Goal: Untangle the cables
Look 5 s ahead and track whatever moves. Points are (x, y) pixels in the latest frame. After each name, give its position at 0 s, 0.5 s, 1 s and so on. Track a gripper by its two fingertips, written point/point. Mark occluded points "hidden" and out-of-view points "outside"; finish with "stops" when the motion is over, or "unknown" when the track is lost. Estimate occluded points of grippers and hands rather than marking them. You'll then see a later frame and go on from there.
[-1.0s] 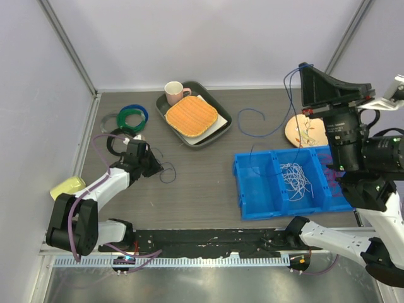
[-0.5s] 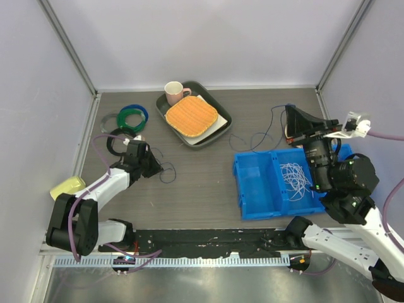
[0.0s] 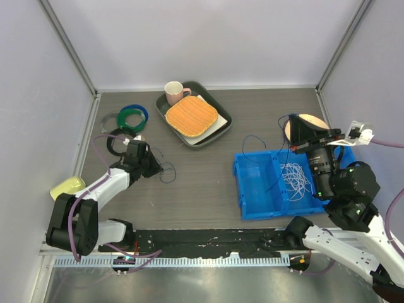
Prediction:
long blue cable: (270, 150) (248, 171) (244, 180) (245, 184) (245, 184) hidden (254, 181) (256, 193) stops
short blue cable: (165, 167) (165, 167) (165, 167) (165, 167) (165, 167) (165, 167) (165, 167) (165, 167) (165, 166) (166, 165) (179, 162)
robot's left gripper: (162, 169)/(162, 169) (161, 170)/(162, 170) (161, 169)/(162, 169) (161, 169)/(161, 169) (161, 170)/(161, 169) (161, 170)/(161, 169) (161, 170)/(161, 170) (162, 162)/(163, 162) (135, 171)/(153, 159) (155, 161)/(155, 161) (177, 152)/(178, 152)
robot's right gripper: (289, 114)/(289, 114) (271, 155)/(271, 155) (264, 170)/(269, 171) (239, 168)/(256, 164) (216, 192)/(226, 179) (219, 180)/(219, 180) (255, 162)/(256, 162) (234, 166)/(252, 161) (210, 173)/(225, 161) (210, 177)/(223, 163) (195, 185)/(203, 166)

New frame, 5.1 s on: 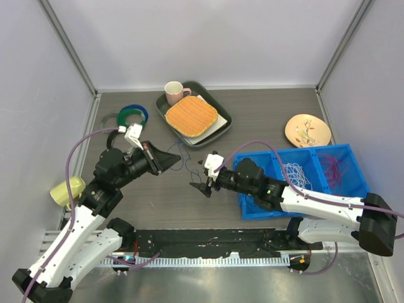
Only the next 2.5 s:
short blue cable: (184, 161) (184, 159) (209, 147) (250, 150) (259, 173) (257, 181)
robot's left gripper: (180, 156)/(180, 156) (183, 161)/(184, 161) (173, 162)/(187, 158) (160, 170)/(178, 161) (151, 172)/(170, 163) (148, 171)/(168, 161)
robot's right gripper: (190, 182)/(198, 163) (181, 164)/(181, 164) (212, 141)/(212, 141) (262, 144)/(262, 144) (257, 166)/(276, 168) (245, 164)/(267, 165)

